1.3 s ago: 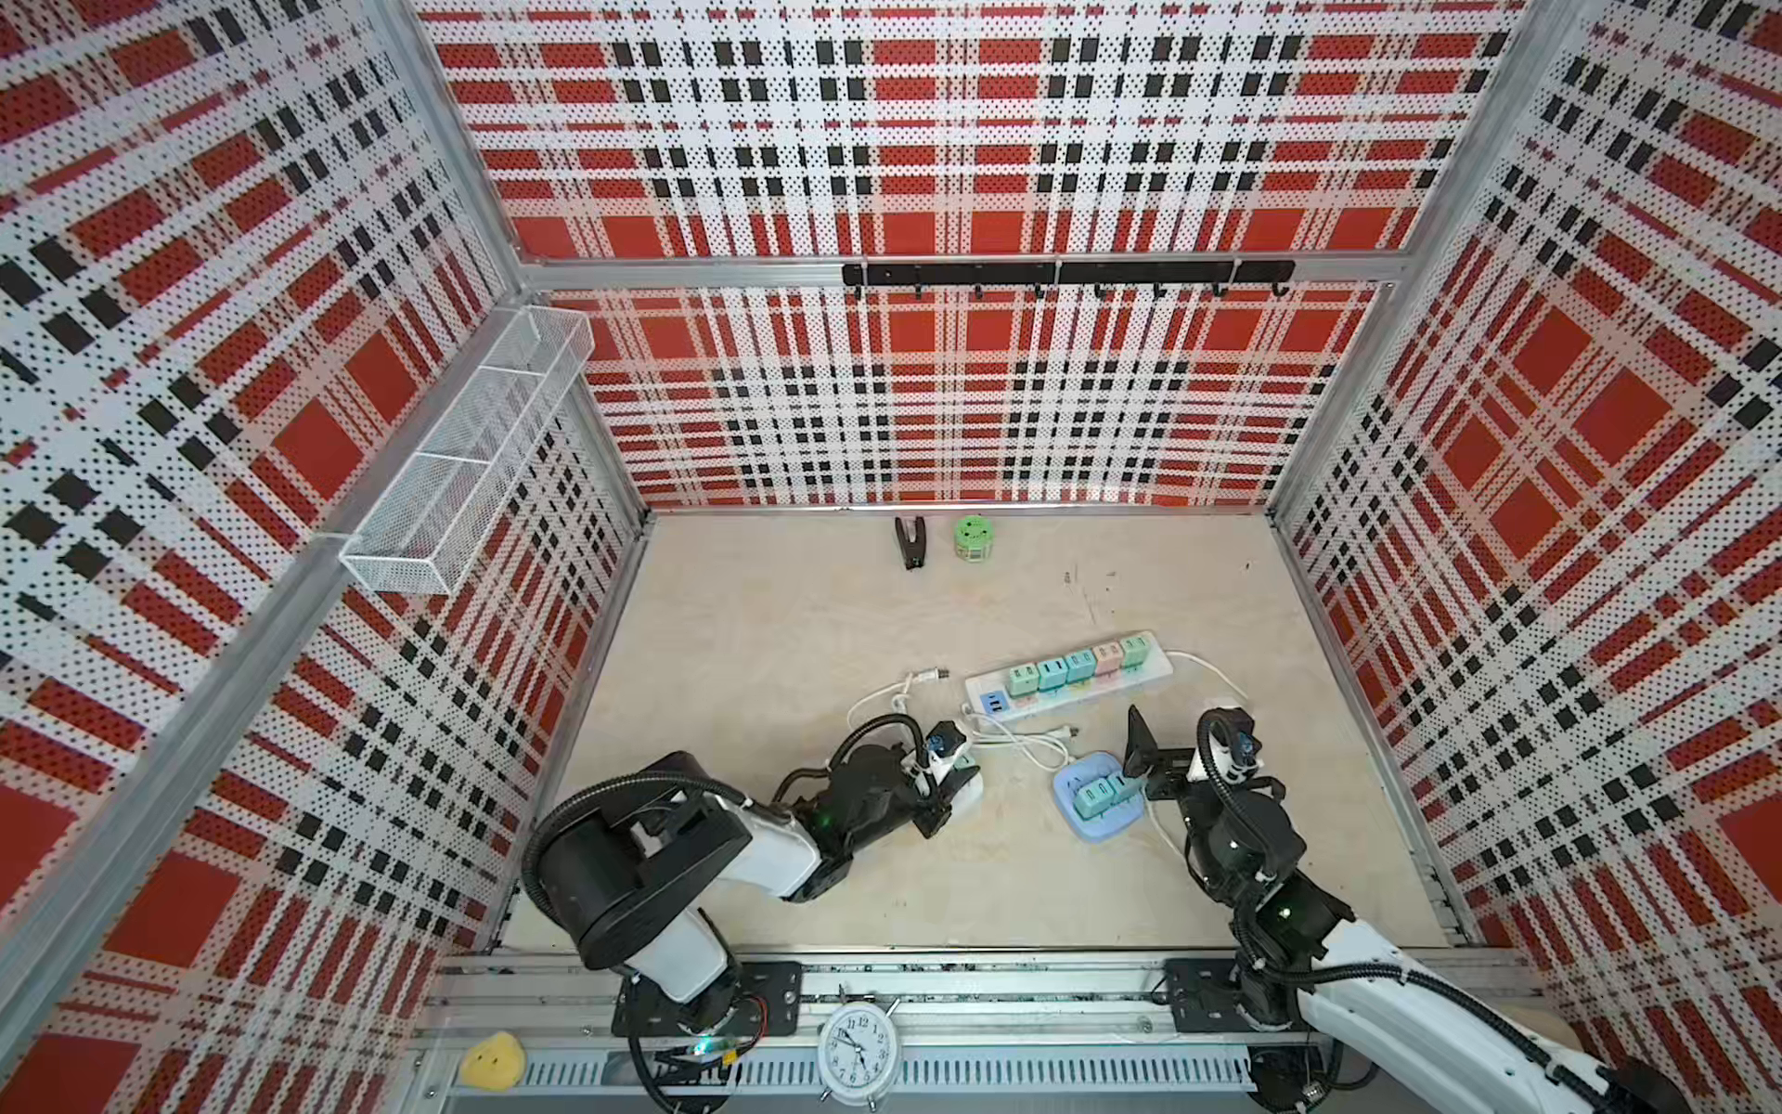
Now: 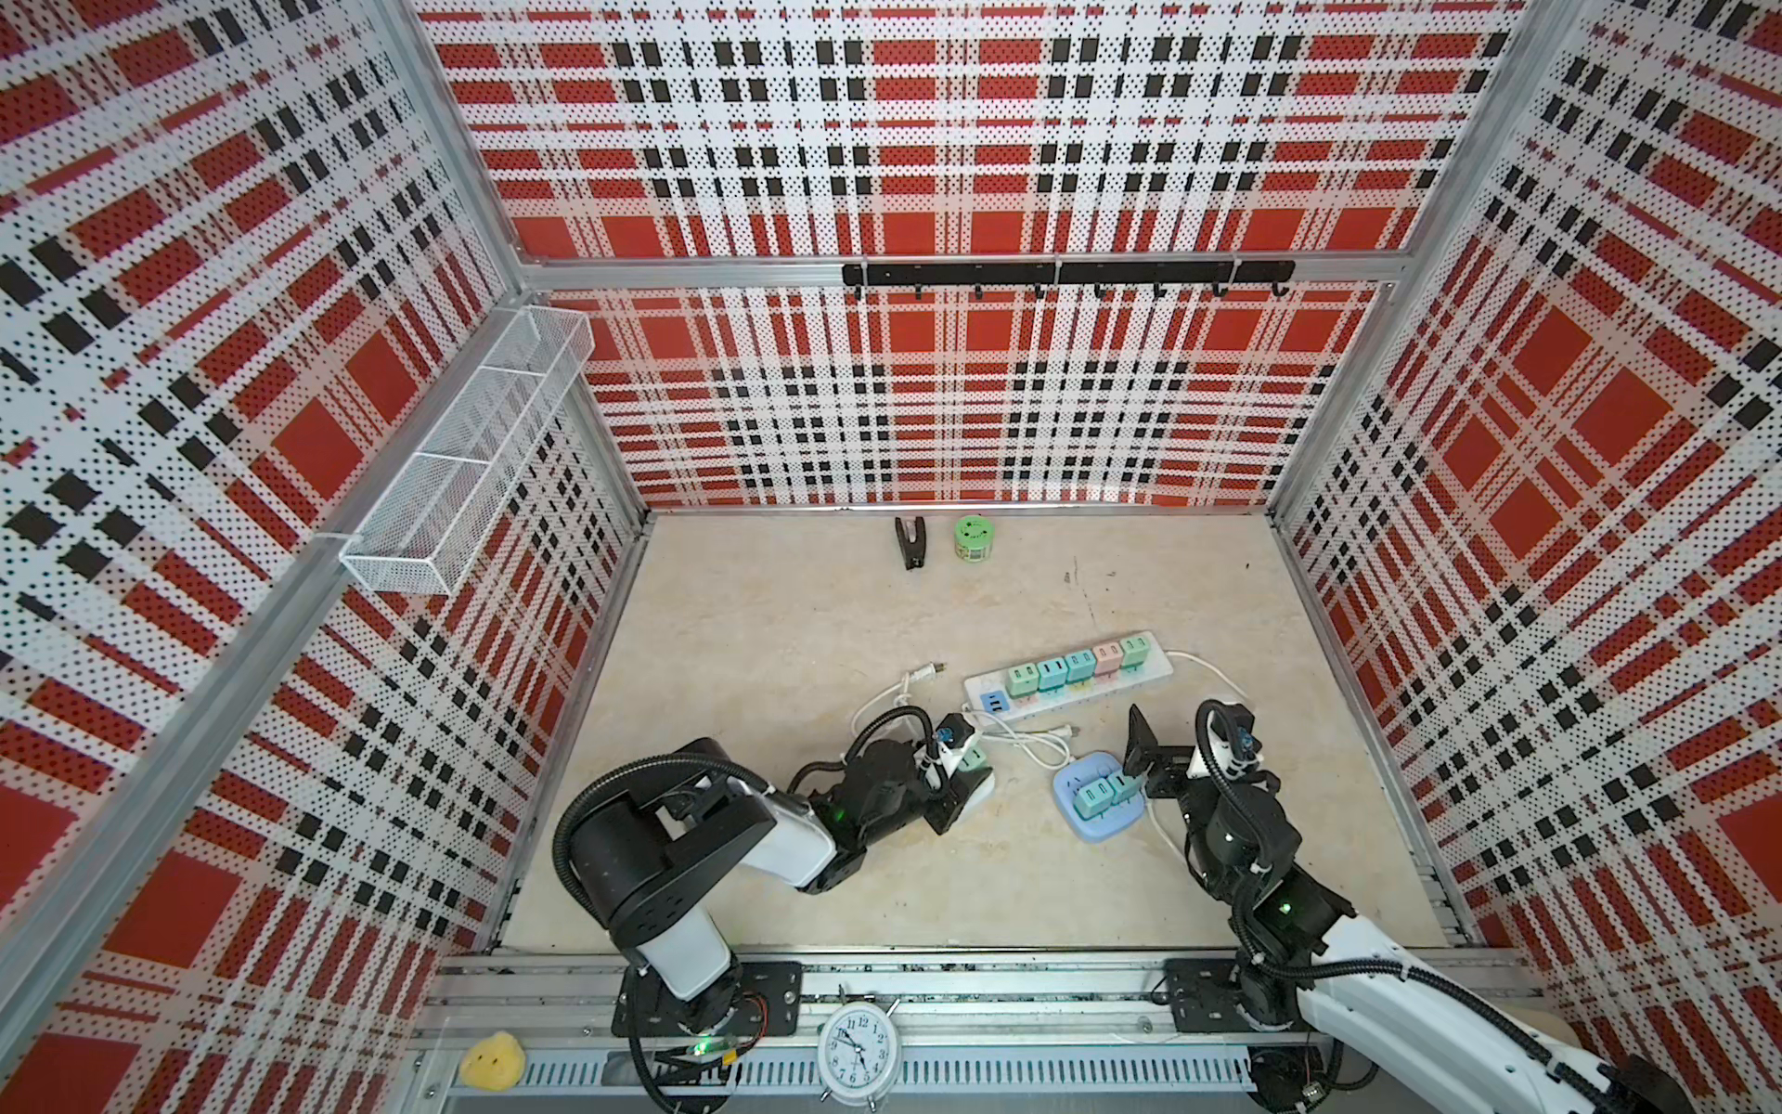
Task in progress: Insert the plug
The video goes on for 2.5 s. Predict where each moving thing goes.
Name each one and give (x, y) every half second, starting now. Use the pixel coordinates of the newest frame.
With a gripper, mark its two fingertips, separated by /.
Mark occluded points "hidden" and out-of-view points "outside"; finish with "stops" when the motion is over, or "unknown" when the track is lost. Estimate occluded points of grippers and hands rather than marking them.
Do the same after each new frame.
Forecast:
robot's left gripper: (967, 747)/(988, 771) (891, 645)/(955, 684) (753, 650)/(823, 658) (732, 657)/(799, 663) (723, 646)/(790, 646) (721, 648)/(788, 647)
robot's right gripper: (1135, 707)/(1208, 708) (1212, 639)/(1292, 670) (1228, 688)/(1306, 710) (1195, 676)/(1269, 685) (1178, 674)/(1248, 681) (1179, 644)/(1248, 652)

